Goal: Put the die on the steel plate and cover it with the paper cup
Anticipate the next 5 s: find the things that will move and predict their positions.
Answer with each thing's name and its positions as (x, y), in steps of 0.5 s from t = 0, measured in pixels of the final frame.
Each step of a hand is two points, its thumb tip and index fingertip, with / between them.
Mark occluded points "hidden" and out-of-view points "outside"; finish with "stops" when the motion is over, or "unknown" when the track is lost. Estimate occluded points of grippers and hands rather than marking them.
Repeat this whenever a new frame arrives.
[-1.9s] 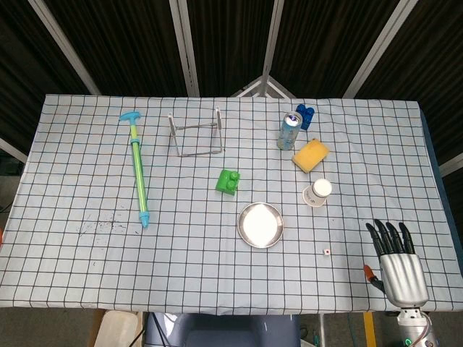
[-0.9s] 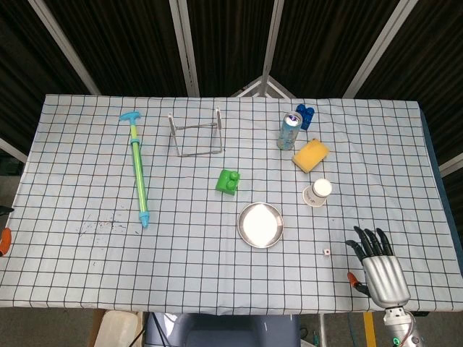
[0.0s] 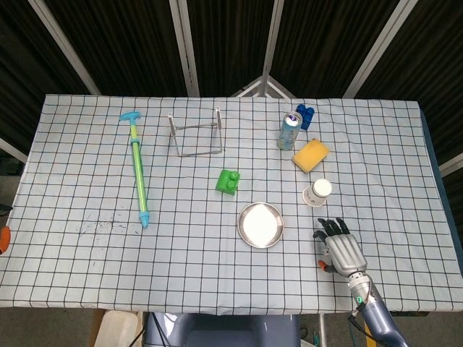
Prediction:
small white die: (327, 252) (327, 252) (327, 252) (327, 252) (327, 252) (327, 252) (326, 252) (323, 251) (314, 246) (282, 235) (256, 226)
right robot hand: (320, 262)/(315, 236) (326, 264)/(322, 242) (328, 261)/(326, 244) (327, 260)/(326, 245) (328, 258)/(327, 246) (328, 258)/(327, 246) (327, 257)/(326, 247) (324, 256)/(324, 247) (314, 251)/(316, 241) (284, 240)/(283, 230) (257, 231)/(257, 222)
left robot hand: (7, 227)/(12, 208) (11, 228)/(17, 209) (12, 228)/(18, 209) (13, 228)/(20, 209) (15, 228)/(21, 209) (15, 228)/(22, 209) (15, 228)/(22, 209) (15, 228)/(21, 209) (13, 227)/(20, 209) (12, 227)/(17, 208) (9, 226)/(14, 207)

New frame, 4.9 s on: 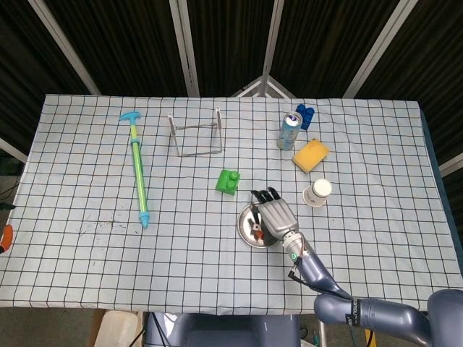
small white die: (256, 227) (255, 221) (251, 219) stops
right robot hand: (258, 232)/(257, 223) (257, 226)/(255, 217) (270, 209)/(265, 186) (291, 190)/(285, 160) (302, 191)/(298, 164) (311, 196)/(308, 171) (316, 199)/(313, 176) (319, 198)/(318, 179) (323, 200)/(321, 180) (323, 202)/(321, 183) (322, 204)/(320, 185)

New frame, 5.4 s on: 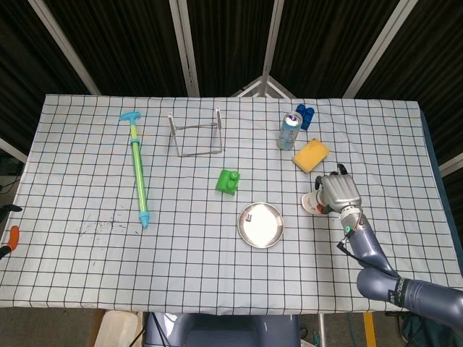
white paper cup: (315, 200) (294, 200) (276, 217) (260, 220) (258, 220) (261, 221) (262, 221) (263, 222) (261, 223) (259, 224) (258, 218)
right robot hand: (319, 206)/(317, 187) (299, 207)/(294, 188) (281, 226)/(273, 205) (265, 228)/(257, 208) (261, 228)/(252, 207) (261, 229)/(250, 205) (265, 231)/(250, 201) (271, 231)/(257, 204) (268, 232)/(256, 207) (265, 233)/(253, 209) (261, 228)/(250, 205)

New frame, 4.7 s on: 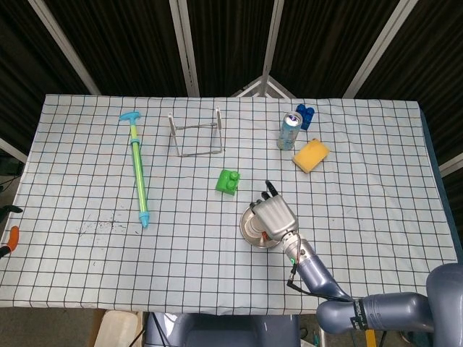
white paper cup: (258, 224) (258, 213) (263, 212) (269, 228) (255, 224) (264, 222) (262, 223) (250, 221) (256, 217) (256, 227) (273, 220)
round steel plate: (263, 225) (260, 222) (260, 218) (268, 221) (262, 231) (264, 220) (261, 217) (254, 221) (258, 220) (259, 226) (269, 224)
right robot hand: (264, 233)/(252, 210) (258, 225)/(248, 202) (269, 218)/(260, 196) (276, 236)/(265, 215) (263, 231)/(252, 209) (271, 229)/(261, 207) (269, 231)/(259, 209) (257, 228)/(246, 207) (263, 224)/(254, 202) (263, 234)/(252, 213) (281, 228)/(272, 206)

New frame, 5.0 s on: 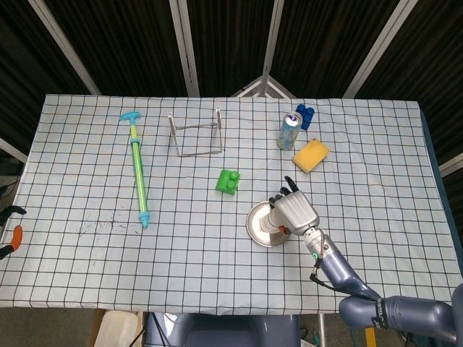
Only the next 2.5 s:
white paper cup: (273, 220) (256, 226) (251, 227) (271, 212) (300, 193) (311, 193)
round steel plate: (269, 224) (257, 227) (250, 229) stops
right robot hand: (281, 228)/(272, 206) (264, 234)/(254, 212) (259, 235)/(248, 213) (279, 219)/(271, 197) (305, 201)/(300, 179) (315, 200)/(310, 178)

